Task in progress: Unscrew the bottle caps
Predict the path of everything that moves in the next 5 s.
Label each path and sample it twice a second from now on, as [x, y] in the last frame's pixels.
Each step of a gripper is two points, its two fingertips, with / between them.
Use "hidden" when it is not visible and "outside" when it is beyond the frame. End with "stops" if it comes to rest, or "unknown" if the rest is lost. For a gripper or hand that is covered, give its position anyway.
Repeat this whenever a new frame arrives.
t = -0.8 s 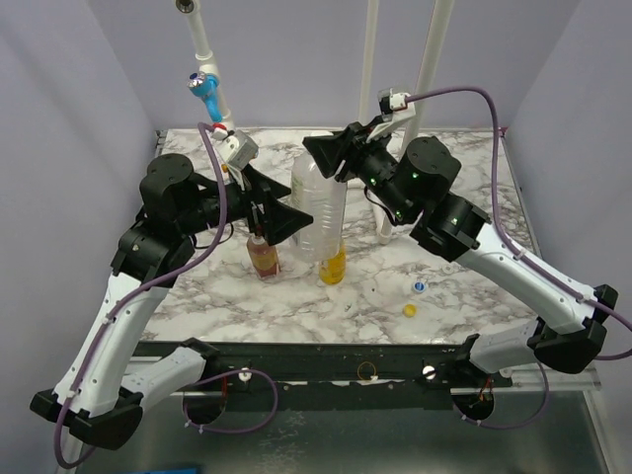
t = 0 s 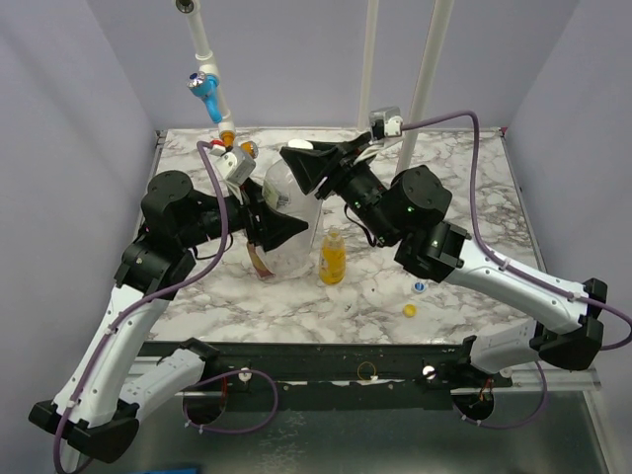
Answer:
large clear plastic bottle: [291, 215] [282, 206] [283, 203] [283, 205] [290, 229] [292, 229] [287, 209] [283, 204] [296, 201] [347, 209] [373, 236]
white bottle cap: [299, 147] [298, 149] hidden hidden [314, 192] hidden [351, 302] stops
robot's left gripper: [293, 203]/[307, 223] [284, 195]/[300, 221] [280, 189]/[297, 217] [280, 190]/[296, 218] [297, 209]/[305, 241] [301, 214]/[306, 245] [286, 191]/[302, 218] [285, 192]/[301, 219] [279, 193]/[302, 229] [260, 188]/[291, 211] [245, 174]/[281, 186]
robot's right gripper: [284, 149]/[299, 143] [292, 141]/[321, 130] [264, 144]/[295, 131] [277, 151]/[293, 144] [280, 179]/[289, 161] [280, 201]/[299, 151] [264, 156]/[303, 127] [282, 163]/[300, 153] [289, 169]/[304, 158] [355, 171]/[372, 162] [373, 201]/[390, 194]

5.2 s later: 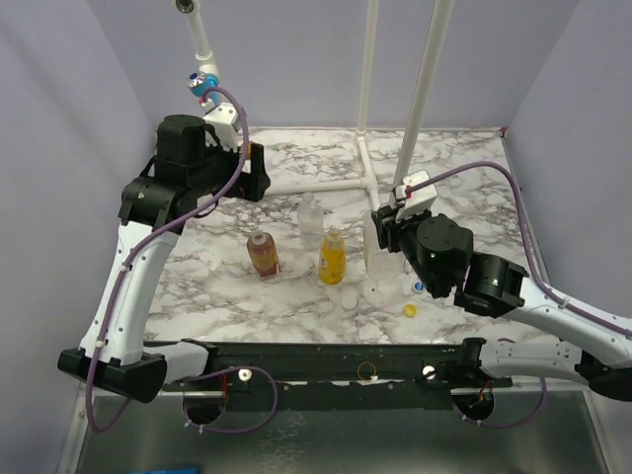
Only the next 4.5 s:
large clear plastic bottle: [382, 248] [376, 259] stops
robot's left gripper: [231, 171]/[268, 180] [205, 178]/[242, 184] [201, 209]/[237, 214] [201, 219]/[236, 226] [174, 233]/[209, 234] [183, 238]/[213, 233] [186, 219]/[215, 214] [196, 223]/[223, 218] [208, 219]/[237, 219] [206, 218]/[235, 217]
robot's right gripper: [376, 210]/[393, 203] [372, 223]/[389, 218] [372, 228]/[387, 225] [359, 230]/[397, 222] [382, 225]/[420, 227] [454, 214]/[482, 234] [474, 209]/[501, 230] [466, 217]/[495, 232] [453, 217]/[485, 226] [453, 214]/[485, 223]

